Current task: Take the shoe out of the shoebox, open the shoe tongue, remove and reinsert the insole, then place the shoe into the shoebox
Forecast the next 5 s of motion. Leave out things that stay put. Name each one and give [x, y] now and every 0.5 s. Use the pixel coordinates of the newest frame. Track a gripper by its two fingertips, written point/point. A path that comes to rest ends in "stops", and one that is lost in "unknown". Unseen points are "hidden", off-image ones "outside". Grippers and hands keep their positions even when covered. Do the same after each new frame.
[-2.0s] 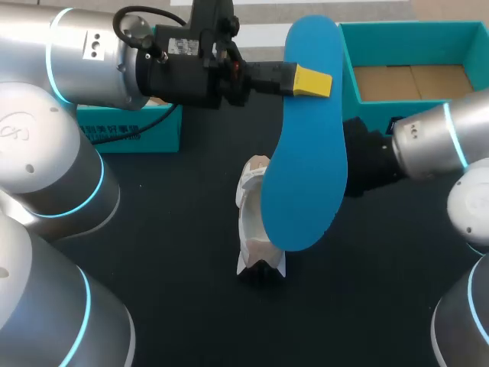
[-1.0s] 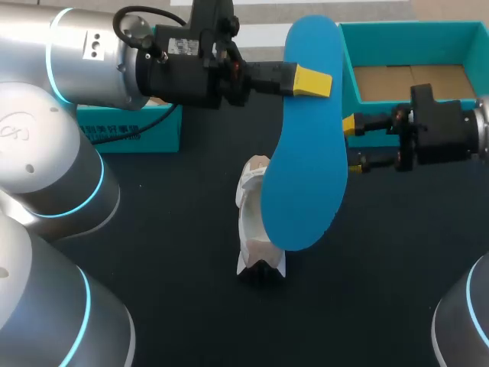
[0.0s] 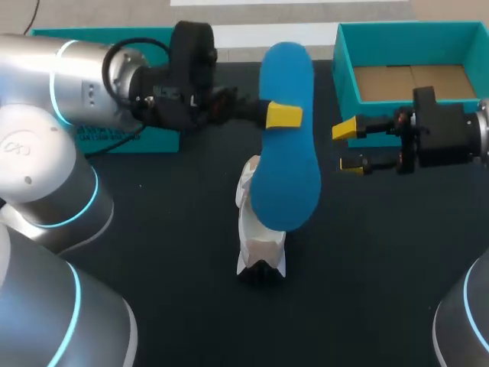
black and blue insole: [286, 140] [263, 127] [261, 117] [255, 125] [250, 134] [247, 144] [253, 161] [263, 165] [271, 161] [276, 160] [280, 160]
robot's left gripper: [301, 119]/[301, 120] [273, 122]/[272, 124] [270, 117]/[269, 120] [269, 125]/[269, 128] [258, 140]/[258, 143] [254, 163]/[254, 165] [258, 187]/[258, 189] [273, 190]/[273, 191] [286, 182]/[286, 183] [288, 186]/[288, 187] [276, 174]/[275, 191]
robot's right gripper: [332, 139]/[339, 166] [332, 139]/[339, 166] [332, 139]/[339, 166] [332, 139]/[339, 166] [332, 139]/[339, 166] [332, 137]/[337, 165] [310, 134]/[313, 163] [288, 135]/[289, 151] [278, 140]/[279, 150] [278, 146]/[278, 148] [281, 148]/[281, 150]

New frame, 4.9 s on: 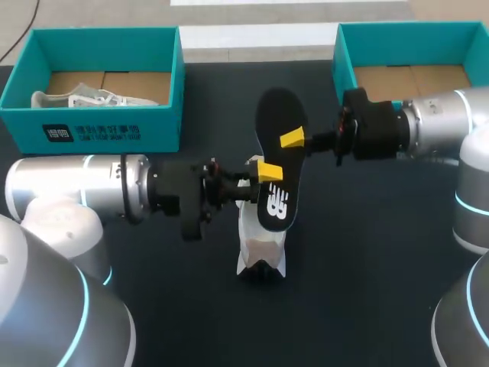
black and blue insole: [280, 158] [281, 166] [282, 171] [279, 172] [276, 172] [276, 170] [275, 171] [275, 173] stops
robot's left gripper: [281, 179]/[281, 191] [265, 153]/[258, 181] [271, 140]/[246, 168] [272, 134]/[240, 163] [283, 135]/[239, 156] [291, 131]/[240, 146] [292, 137]/[238, 147] [294, 137]/[240, 144] [293, 139]/[239, 145] [299, 111]/[247, 129] [277, 113]/[229, 132]
robot's right gripper: [280, 147]/[280, 148] [284, 156]/[284, 158] [283, 161]/[283, 162] [279, 161]/[279, 163] [277, 157]/[277, 158] [276, 158]/[276, 159] [276, 159]/[276, 160] stops

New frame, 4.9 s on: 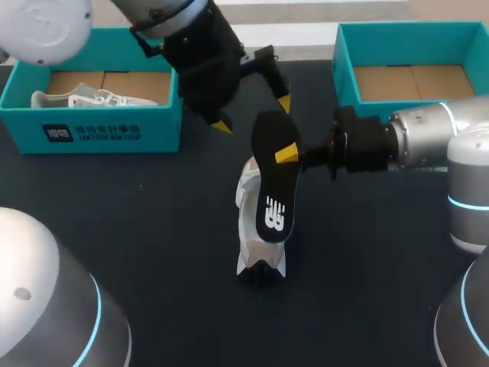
black and blue insole: [276, 175] [277, 174] [278, 172] [278, 167] [277, 161] [265, 162] [254, 164] [250, 167] [248, 169] [244, 172] [236, 174]
robot's left gripper: [283, 112]/[234, 131] [255, 124]/[213, 146] [249, 126]/[216, 154] [240, 123]/[214, 155] [227, 129]/[209, 161] [230, 124]/[222, 160] [244, 121]/[239, 155] [251, 128]/[247, 152] [254, 142]/[253, 145] [254, 146]/[254, 148] [244, 152]/[243, 155]
robot's right gripper: [276, 163]/[276, 164] [279, 161]/[279, 162] [279, 159]/[280, 161] [278, 160]/[278, 161] [276, 148]/[277, 149] [266, 145]/[266, 146] [253, 150]/[253, 151] [247, 152]/[247, 154] [247, 154]/[247, 155] [250, 153]/[252, 165] [275, 154]/[288, 171]

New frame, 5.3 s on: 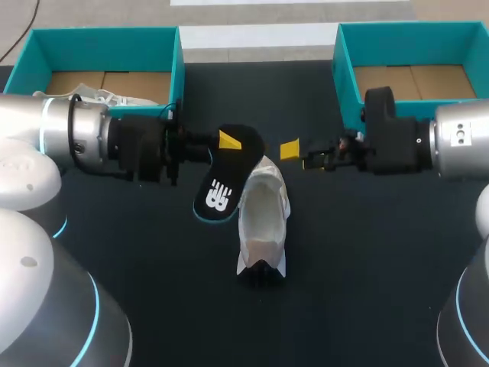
black and blue insole: [230, 173] [230, 173] [222, 172] [213, 170] [210, 170] [213, 186] [221, 199] [234, 209] [234, 213] stops
robot's left gripper: [239, 151]/[239, 154] [239, 152]/[239, 155] [239, 152]/[239, 155] [233, 161]/[233, 165] [231, 160]/[230, 164] [236, 183]/[235, 187] [244, 200]/[243, 204] [253, 207]/[253, 210] [252, 210]/[251, 213] [253, 213]/[252, 217] [253, 215]/[252, 219]
robot's right gripper: [281, 156]/[301, 165] [280, 167]/[303, 163] [283, 179]/[294, 154] [299, 186]/[304, 147] [298, 191]/[303, 148] [303, 209]/[301, 166] [299, 225]/[294, 183] [295, 232]/[292, 192] [298, 238]/[300, 197] [300, 239]/[303, 199] [296, 233]/[300, 194]

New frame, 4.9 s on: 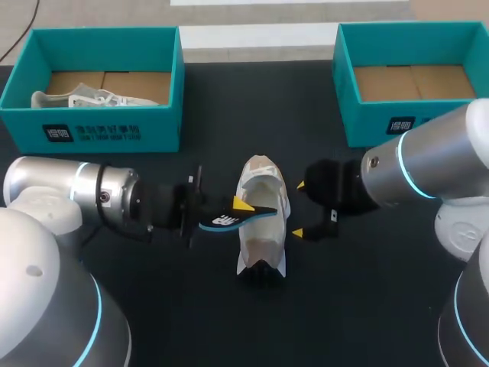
black and blue insole: [237, 216] [238, 215] [241, 223] [243, 229] [245, 231] [252, 228] [257, 224] [261, 226] [264, 226] [263, 223] [263, 220]
robot's left gripper: [253, 214]/[253, 218] [253, 215]/[253, 218] [258, 223]/[258, 226] [257, 229]/[257, 232] [256, 233]/[256, 236] [262, 229]/[262, 232] [264, 224]/[264, 226] [265, 218]/[264, 227] [264, 214]/[262, 228] [261, 217]/[259, 229] [258, 226]/[258, 229]

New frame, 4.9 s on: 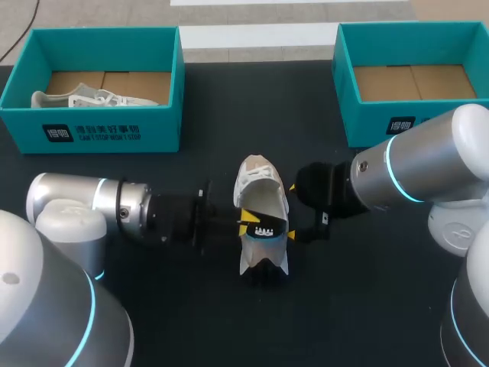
black and blue insole: [263, 221] [261, 217] [262, 218] [261, 212] [261, 208] stops
robot's left gripper: [259, 226]/[258, 228] [257, 225]/[257, 227] [260, 220]/[259, 230] [257, 227]/[257, 229] [254, 222]/[254, 224] [261, 216]/[259, 230] [258, 230]/[258, 232] [258, 225]/[258, 227] [260, 229]/[260, 231] [257, 230]/[256, 231] [260, 217]/[258, 223]

